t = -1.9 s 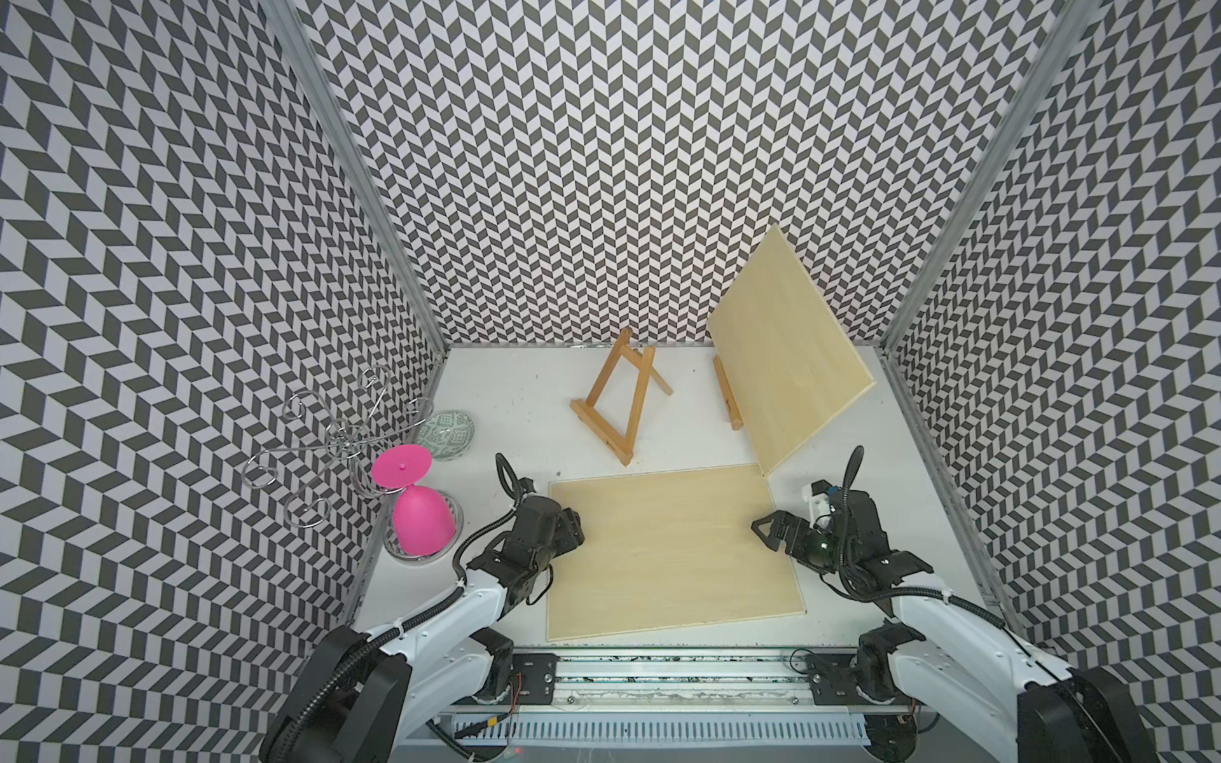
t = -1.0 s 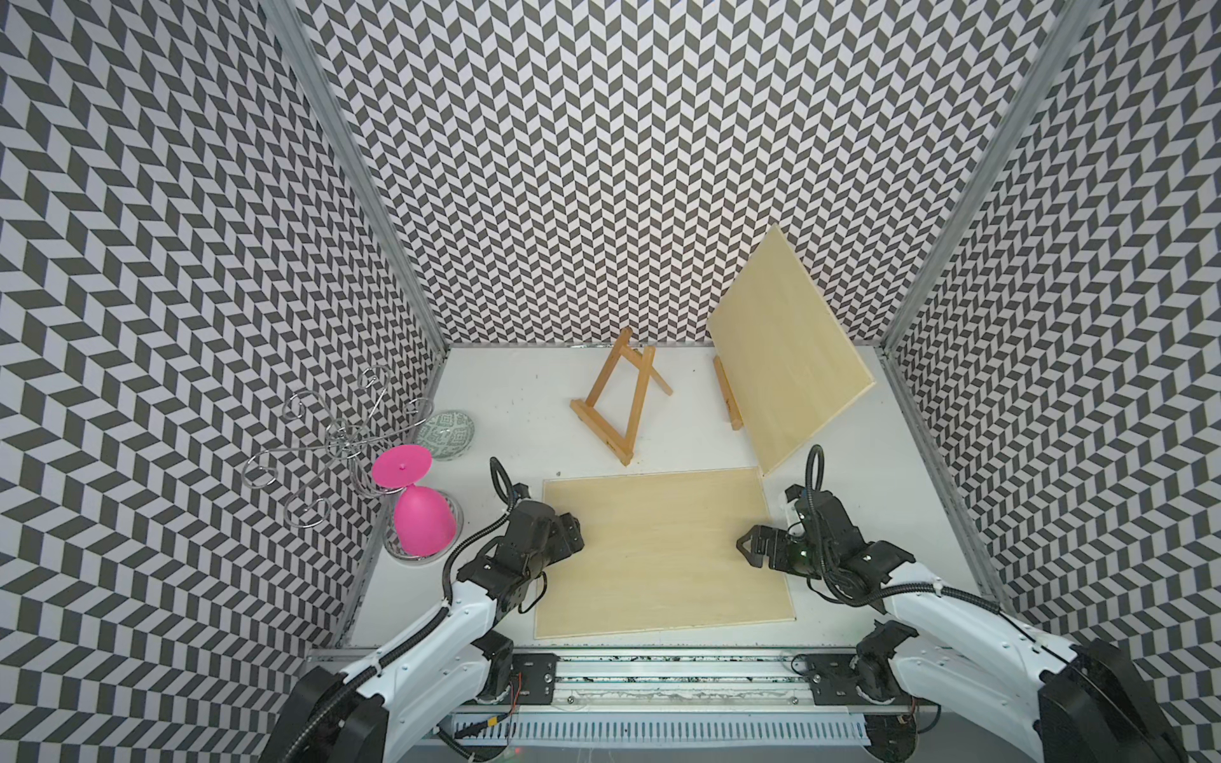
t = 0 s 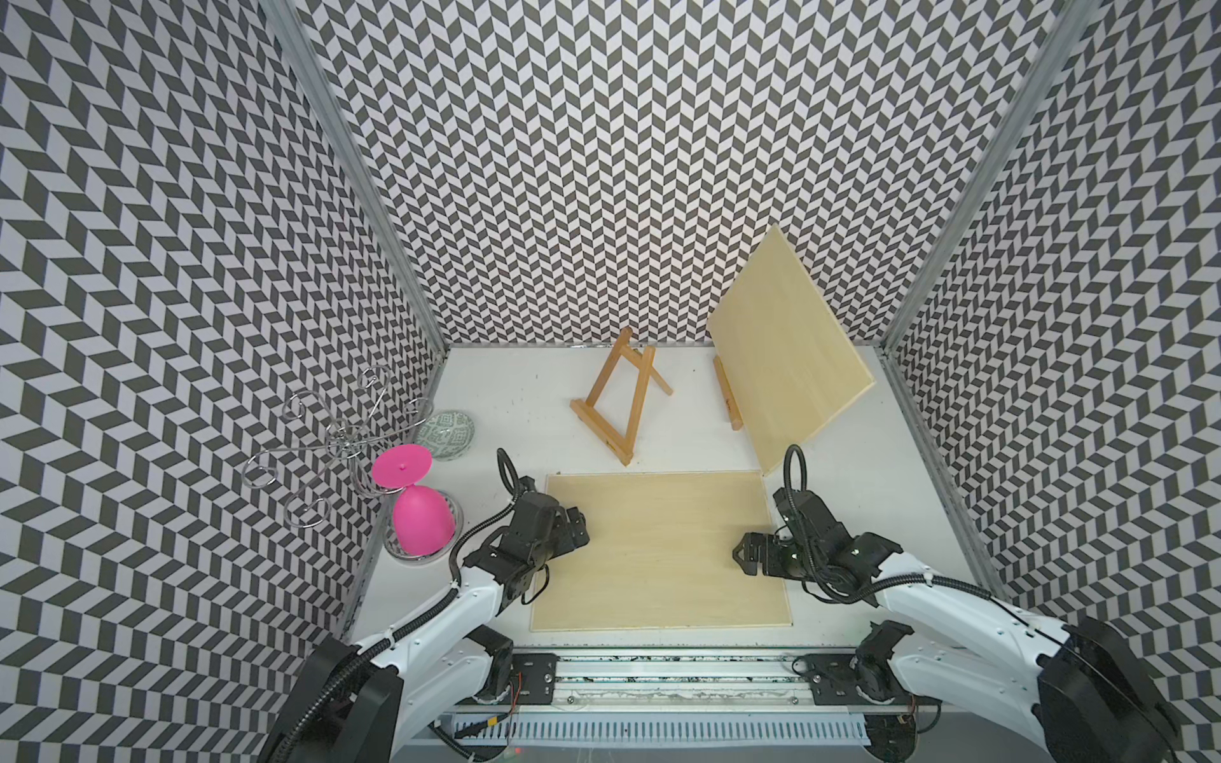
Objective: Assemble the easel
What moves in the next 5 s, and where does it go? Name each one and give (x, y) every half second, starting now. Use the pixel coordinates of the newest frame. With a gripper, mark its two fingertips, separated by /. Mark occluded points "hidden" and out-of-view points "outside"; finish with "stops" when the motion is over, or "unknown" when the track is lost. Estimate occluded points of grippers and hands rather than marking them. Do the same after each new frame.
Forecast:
robot's right gripper: (732, 556)/(775, 562) (730, 565)/(769, 576) (736, 552)/(766, 573) (735, 557)/(772, 572) (738, 541)/(781, 552) (747, 545)/(792, 558) (734, 547)/(776, 556) (730, 547)/(764, 561) (740, 524)/(764, 542) (737, 536)/(756, 554) (740, 530)/(760, 538)

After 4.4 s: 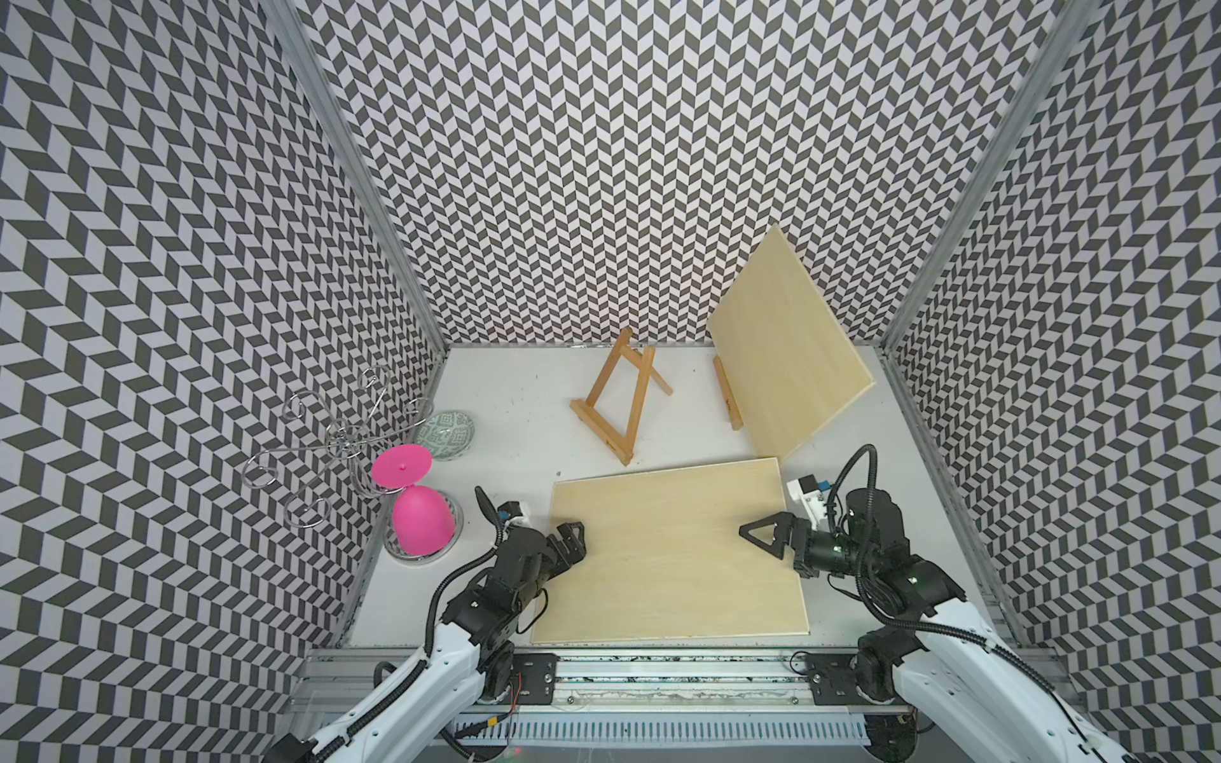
light plywood board: (668, 547) (671, 544) (673, 541) (669, 539) (667, 534) (674, 492) (670, 467) (656, 462) (649, 465) (644, 469) (639, 473)
robot's left gripper: (547, 549)/(584, 529) (549, 550)/(585, 530) (553, 551)/(589, 531) (553, 551)/(590, 532) (551, 545)/(590, 526) (554, 505)/(593, 492) (560, 444)/(600, 445) (586, 361)/(633, 401) (616, 353)/(641, 410) (640, 376)/(647, 432) (658, 420)/(659, 459)
robot's right gripper: (738, 533)/(756, 548) (738, 530)/(759, 541) (750, 522)/(764, 522) (757, 513)/(763, 512) (764, 508)/(769, 507) (772, 478)/(776, 476) (769, 462)/(771, 460) (750, 467)/(752, 463) (743, 476)/(746, 471) (735, 492)/(737, 486) (725, 498)/(727, 492)

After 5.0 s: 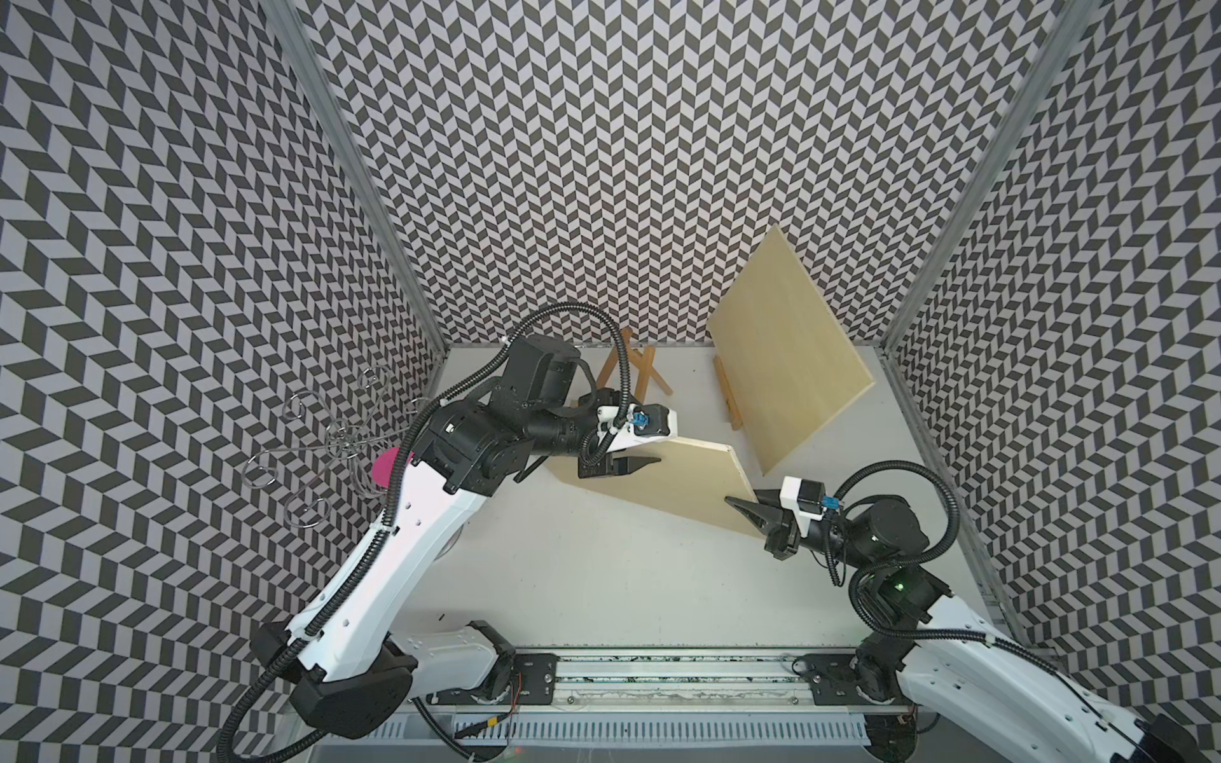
light plywood board: (639, 473) (639, 479) (639, 490) (631, 500) (622, 511) (612, 520) (604, 523) (593, 522) (580, 521) (601, 502) (631, 478)
robot's left gripper: (658, 420)/(659, 459) (663, 451)/(663, 467) (684, 496)/(683, 499) (679, 499)/(678, 503) (681, 477)/(681, 506) (598, 422)/(631, 458) (562, 449)/(596, 469) (555, 458)/(588, 475) (549, 469)/(580, 484) (552, 469)/(584, 484) (563, 466)/(595, 481)
robot's right gripper: (725, 498)/(727, 492) (719, 505)/(721, 499) (715, 522)/(718, 502) (700, 514)/(702, 500) (706, 511)/(708, 505) (705, 512)/(706, 507) (687, 530)/(690, 524) (674, 539)/(681, 526) (654, 542)/(661, 529) (673, 530)/(677, 524) (705, 514)/(709, 509)

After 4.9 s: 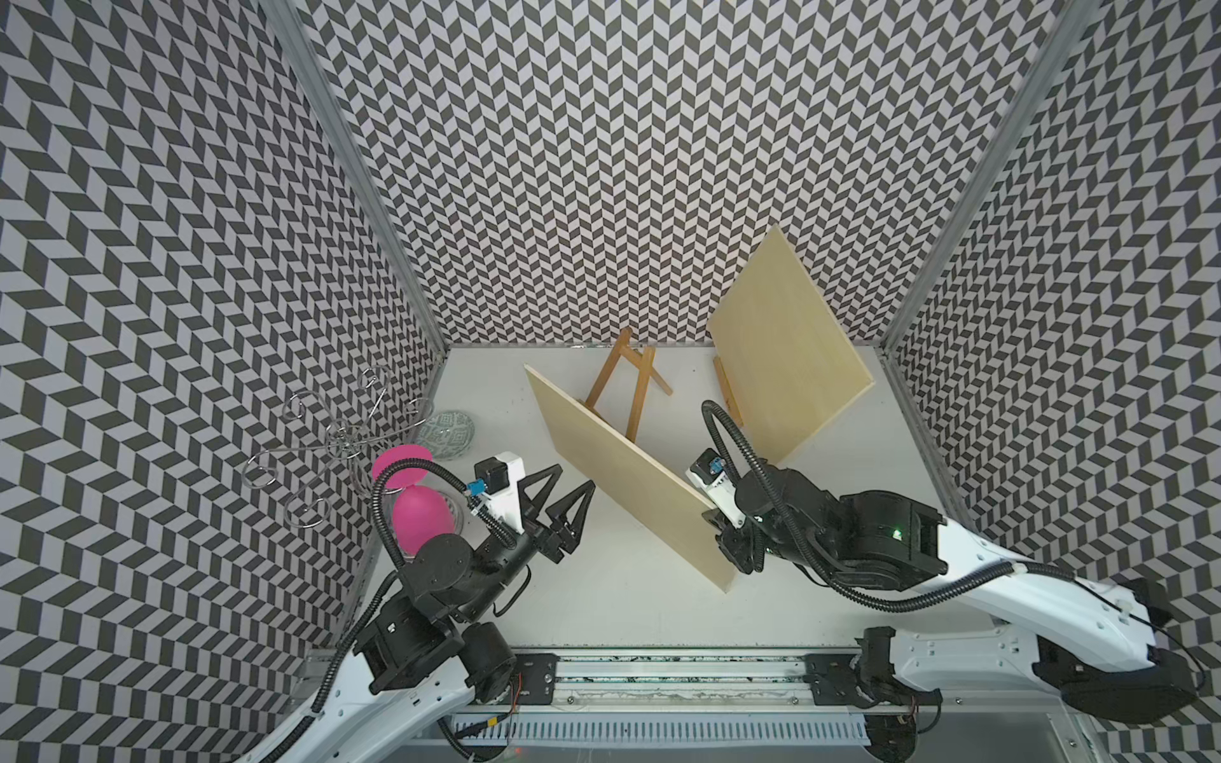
light plywood board: (633, 479) (614, 471) (619, 462) (641, 455) (644, 455) (641, 456) (638, 457) (640, 444) (644, 382) (629, 383) (626, 382)
robot's left gripper: (562, 467)/(594, 482) (563, 465)/(595, 480) (565, 463)/(598, 477) (560, 459)/(595, 472) (561, 458)/(597, 471) (564, 458)/(604, 473) (565, 457)/(607, 473) (567, 446)/(610, 461) (574, 439)/(622, 455) stops
robot's right gripper: (705, 514)/(709, 509) (691, 514)/(703, 500) (681, 483)/(687, 477) (685, 469)/(695, 461) (666, 447)/(676, 439) (650, 432)/(655, 428) (648, 431)/(653, 428) (651, 425)/(656, 422) (672, 357)/(676, 355) (645, 354)/(650, 352) (637, 352)/(641, 350)

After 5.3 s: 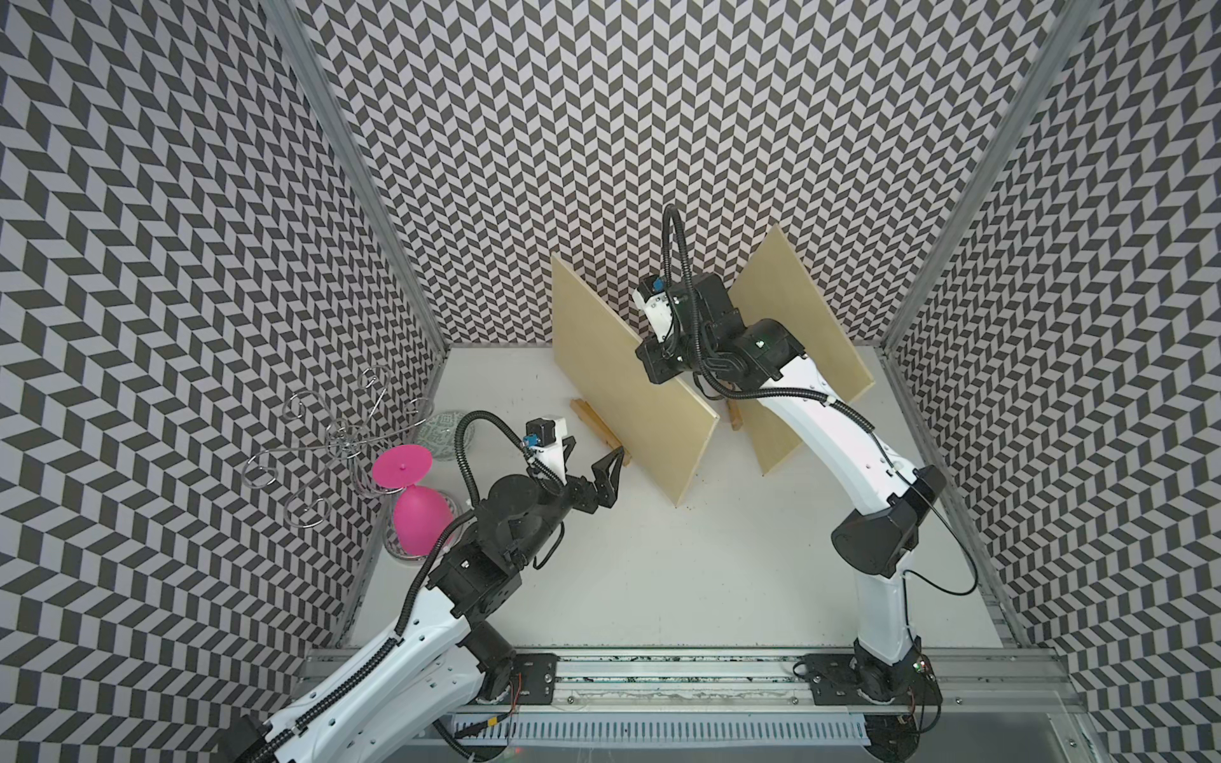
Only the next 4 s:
robot's left gripper: (575, 438)/(621, 448) (571, 439)/(618, 447) (569, 441)/(614, 448) (567, 443)/(612, 449) (533, 437)/(581, 433) (507, 436)/(555, 431) (493, 440)/(542, 438) stops
robot's right gripper: (638, 350)/(642, 348) (633, 343)/(639, 339) (640, 326)/(653, 321) (647, 319)/(673, 309) (798, 306)/(854, 308) (915, 406)/(963, 443) (839, 450)/(886, 470) (819, 453)/(868, 462) (820, 429)/(870, 439)

